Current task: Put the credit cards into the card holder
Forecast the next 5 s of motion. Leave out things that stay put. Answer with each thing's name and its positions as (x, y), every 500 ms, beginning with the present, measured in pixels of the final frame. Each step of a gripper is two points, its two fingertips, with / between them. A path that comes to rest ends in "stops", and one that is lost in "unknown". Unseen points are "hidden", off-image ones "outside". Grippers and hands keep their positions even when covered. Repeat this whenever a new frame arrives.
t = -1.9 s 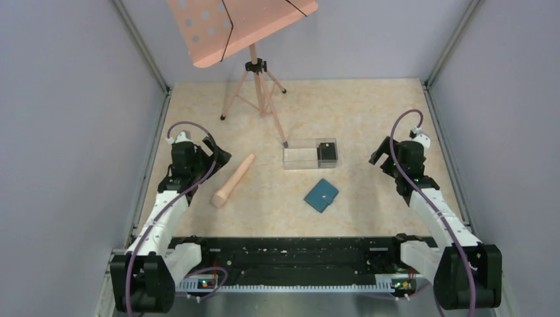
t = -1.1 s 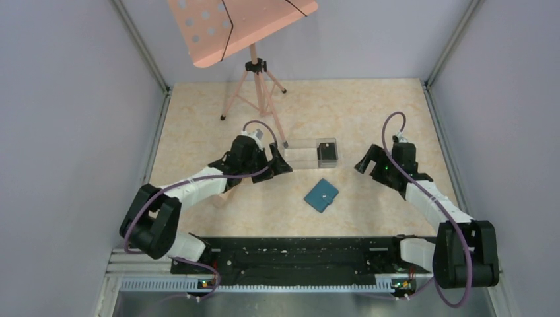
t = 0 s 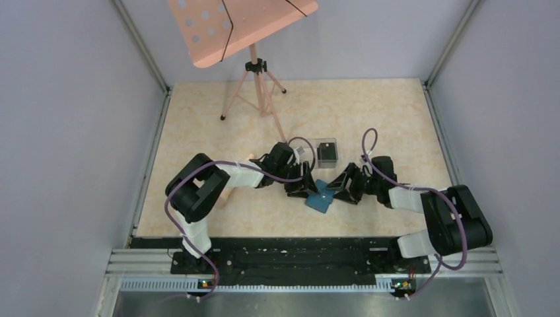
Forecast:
blue card holder: (321, 196) (316, 197) (315, 196) (314, 194) (312, 193) (312, 187) (309, 191) (307, 192) (306, 190) (309, 191) (318, 184)
robot's left gripper: (309, 196)/(319, 193) (310, 197)/(319, 194) (309, 192)/(318, 189) (300, 195)/(310, 192) (308, 194)/(313, 192) (312, 189)/(312, 189) (310, 191)/(310, 191) (306, 195)/(307, 195) (305, 190)/(305, 190) (308, 193)/(308, 193) (318, 187)/(318, 187)
robot's right gripper: (326, 187)/(333, 196) (327, 193)/(327, 193) (328, 182)/(328, 182) (328, 191)/(334, 197) (318, 194)/(322, 198) (322, 191)/(324, 192) (313, 184)/(326, 187) (313, 193)/(323, 194) (315, 199)/(327, 199) (321, 188)/(332, 193) (320, 183)/(320, 183)

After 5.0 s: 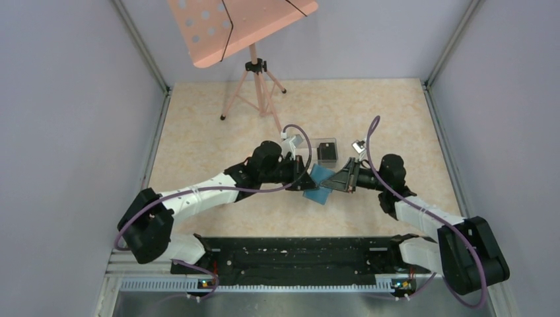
blue card holder: (318, 184) (317, 184) (311, 183) (307, 183) (307, 184) (309, 188) (312, 189) (308, 192) (306, 191) stops
robot's left gripper: (318, 187)/(318, 187) (311, 189)/(314, 189) (309, 190)/(310, 190) (304, 190)/(304, 190) (306, 190)/(306, 190) (308, 193)/(309, 193) (311, 194)/(311, 194) (308, 196)/(308, 196) (307, 198)/(307, 199) (303, 190)/(303, 190) (302, 193)/(302, 193)
robot's right gripper: (320, 183)/(320, 183) (320, 181)/(320, 182) (320, 172)/(331, 174) (308, 188)/(324, 189) (309, 187)/(326, 188) (318, 184)/(330, 184) (317, 180)/(336, 179) (312, 190)/(326, 190) (314, 193)/(319, 192) (329, 199)/(333, 199) (313, 187)/(325, 185)

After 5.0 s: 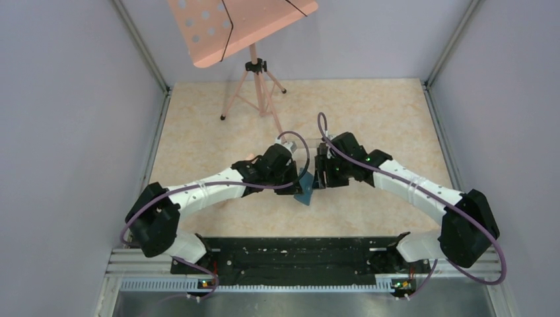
robot's left gripper: (302, 192)/(302, 192) (300, 196)/(300, 196) (300, 194)/(300, 194) (307, 191)/(307, 191) (300, 194)/(301, 194) (302, 193)/(302, 193) (302, 193)/(302, 193) (302, 192)/(302, 192) (276, 180)/(295, 179) (269, 173)/(286, 186) (293, 176)/(303, 198)
robot's right gripper: (313, 187)/(326, 185) (304, 193)/(313, 191) (307, 191)/(308, 190) (333, 189)/(337, 189) (319, 182)/(336, 182) (316, 194)/(322, 194) (314, 191)/(320, 191) (316, 189)/(316, 189) (310, 177)/(310, 177) (304, 178)/(305, 178) (306, 183)/(306, 183)

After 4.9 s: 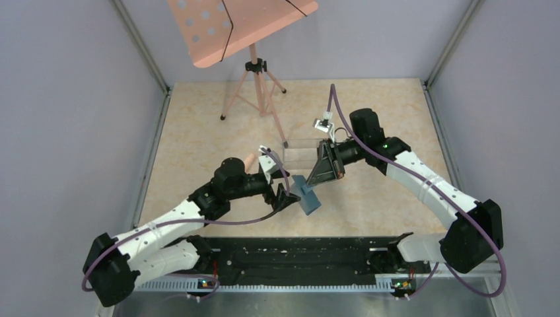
blue card holder: (304, 194) (307, 195) (294, 202) (292, 196) (293, 197) (304, 185) (305, 185) (304, 186) stops
robot's left gripper: (290, 175)/(300, 197) (305, 173)/(311, 196) (307, 191)/(307, 191) (303, 180)/(303, 180) (300, 172)/(304, 178) (257, 162)/(279, 164) (261, 188)/(282, 187) (271, 192)/(288, 191) (274, 188)/(287, 187) (273, 186)/(287, 186) (279, 185)/(292, 185)
robot's right gripper: (306, 183)/(306, 183) (306, 184)/(306, 184) (304, 180)/(304, 179) (305, 184)/(308, 175) (304, 180)/(304, 180) (313, 173)/(313, 173) (315, 175)/(315, 175) (315, 176)/(315, 176) stops

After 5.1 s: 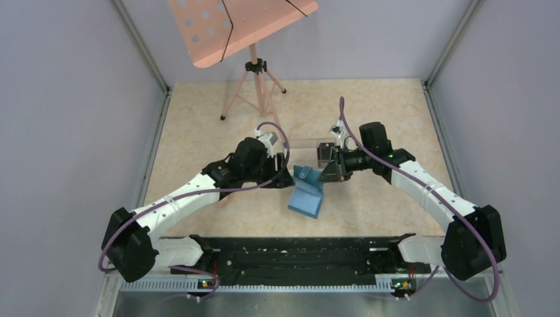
blue card holder: (307, 191) (304, 190) (301, 188) (298, 184) (295, 180) (291, 176) (285, 193) (286, 194) (287, 194) (288, 193) (292, 191)
robot's left gripper: (282, 182)/(294, 182) (282, 184)/(296, 182) (290, 181)/(300, 182) (294, 182)/(299, 185) (295, 185)/(295, 185) (285, 178)/(285, 178) (278, 195)/(278, 195) (283, 195)/(283, 195) stops
robot's right gripper: (317, 180)/(317, 180) (313, 179)/(313, 179) (310, 177)/(310, 177) (309, 172)/(309, 172) (308, 168)/(308, 168) (308, 178)/(316, 176) (296, 199)/(312, 185) (290, 200)/(307, 180) (284, 198)/(301, 179) (291, 188)/(305, 175) (293, 186)/(305, 175)

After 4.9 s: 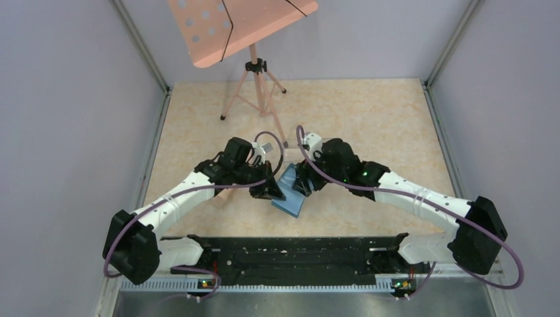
blue card holder: (291, 191) (296, 193) (295, 193) (293, 194) (293, 193) (297, 190) (302, 189) (303, 192) (305, 200) (308, 208) (312, 212)
robot's left gripper: (285, 198)/(285, 198) (285, 202)/(285, 202) (287, 202)/(287, 202) (288, 201)/(288, 201) (284, 203)/(284, 203) (278, 199)/(284, 200) (286, 197)/(294, 197) (283, 192)/(297, 192) (257, 184)/(274, 183) (274, 184)/(288, 183) (294, 196)/(304, 196)
robot's right gripper: (293, 186)/(305, 175) (297, 182)/(309, 171) (299, 190)/(308, 178) (297, 197)/(304, 187) (298, 193)/(299, 193) (300, 197)/(300, 196) (299, 199)/(299, 199) (299, 203)/(299, 203) (309, 204)/(309, 204) (311, 210)/(312, 210) (311, 205)/(326, 212)

